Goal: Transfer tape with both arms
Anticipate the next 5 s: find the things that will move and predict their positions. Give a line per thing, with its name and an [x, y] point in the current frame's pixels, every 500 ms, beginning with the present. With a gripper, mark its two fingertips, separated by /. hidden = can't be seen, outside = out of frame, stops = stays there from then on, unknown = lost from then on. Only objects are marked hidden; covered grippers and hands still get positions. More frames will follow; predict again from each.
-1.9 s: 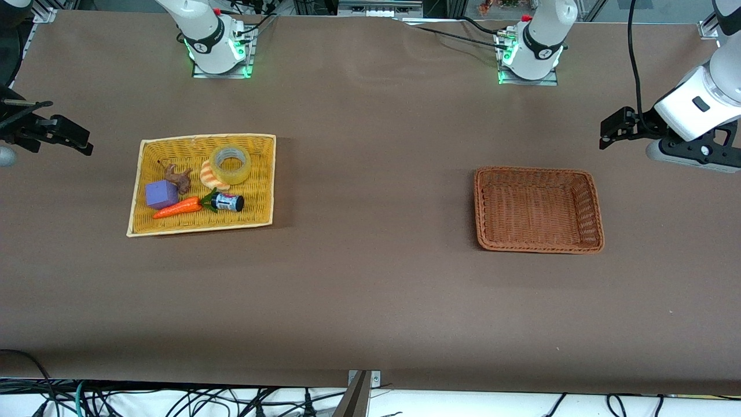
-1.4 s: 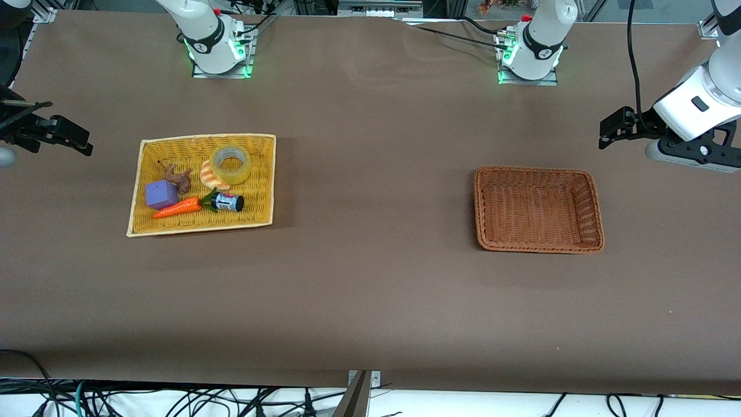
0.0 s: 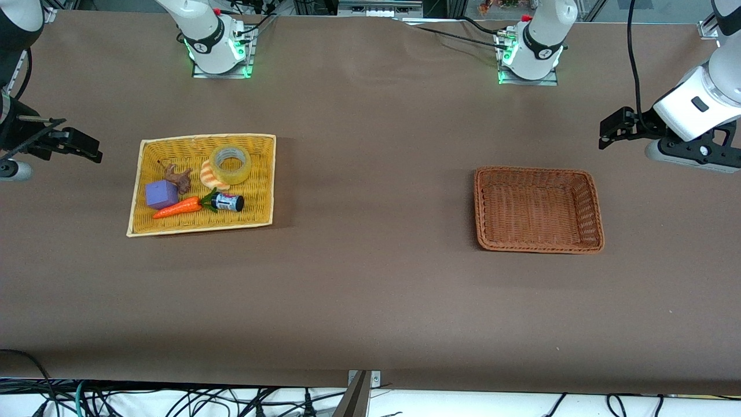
yellow tape roll: [230, 163] [230, 163] [230, 163] [230, 163] [230, 163] [230, 163] [247, 163] [273, 163] [309, 167] [366, 181] [379, 184]
robot's right gripper: [51, 156]/[98, 158] [59, 161]/[105, 163] [96, 167]/[136, 168] [172, 167]/[206, 169] [190, 162]/[220, 162] [198, 165]/[228, 165] [212, 168]/[223, 168] [206, 166]/[214, 166] [289, 164]/[297, 165] [345, 182]/[352, 184] [360, 184]/[366, 185]

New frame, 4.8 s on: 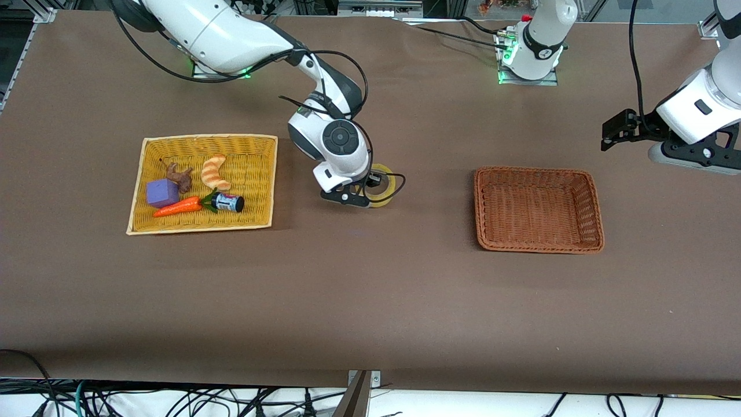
yellow tape roll: [377, 185] [382, 183] [381, 184] [380, 185] [380, 185] [380, 185] [380, 185] hidden hidden [421, 195] [451, 198]
robot's left gripper: [604, 146]/[650, 155] [604, 146]/[650, 155] [602, 146]/[648, 155] [589, 147]/[634, 157] [535, 141]/[576, 156] [450, 161]/[485, 173] [397, 174]/[427, 186] [380, 180]/[407, 189] [387, 190]/[400, 195] [416, 199]/[423, 201] [500, 208]/[508, 211]
robot's right gripper: [355, 184]/[363, 185] [362, 182]/[370, 183] [361, 183]/[370, 185] [348, 188]/[378, 194] [265, 213]/[302, 211] [140, 219]/[182, 220] [13, 185]/[61, 191] outside/[48, 159] [8, 143]/[56, 147] [12, 149]/[59, 153] [18, 153]/[64, 157]

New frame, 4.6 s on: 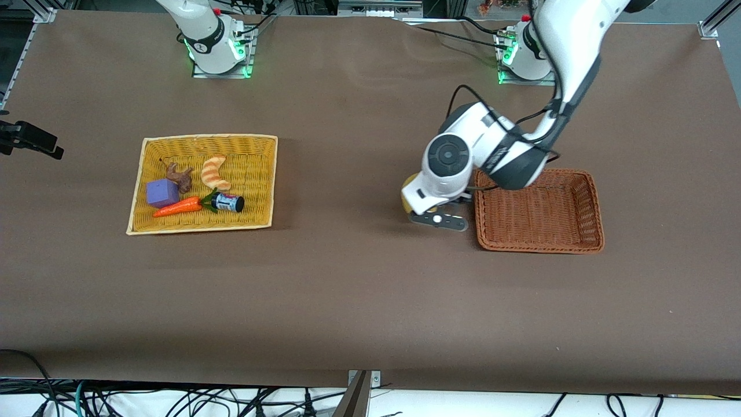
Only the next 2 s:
yellow tape roll: [421, 195] [463, 200] [505, 205] [531, 209] [531, 210]
robot's left gripper: [437, 198]/[445, 200] [526, 212]/[534, 216] [544, 214]/[552, 219] [532, 197]/[562, 215] [594, 189]/[640, 204]

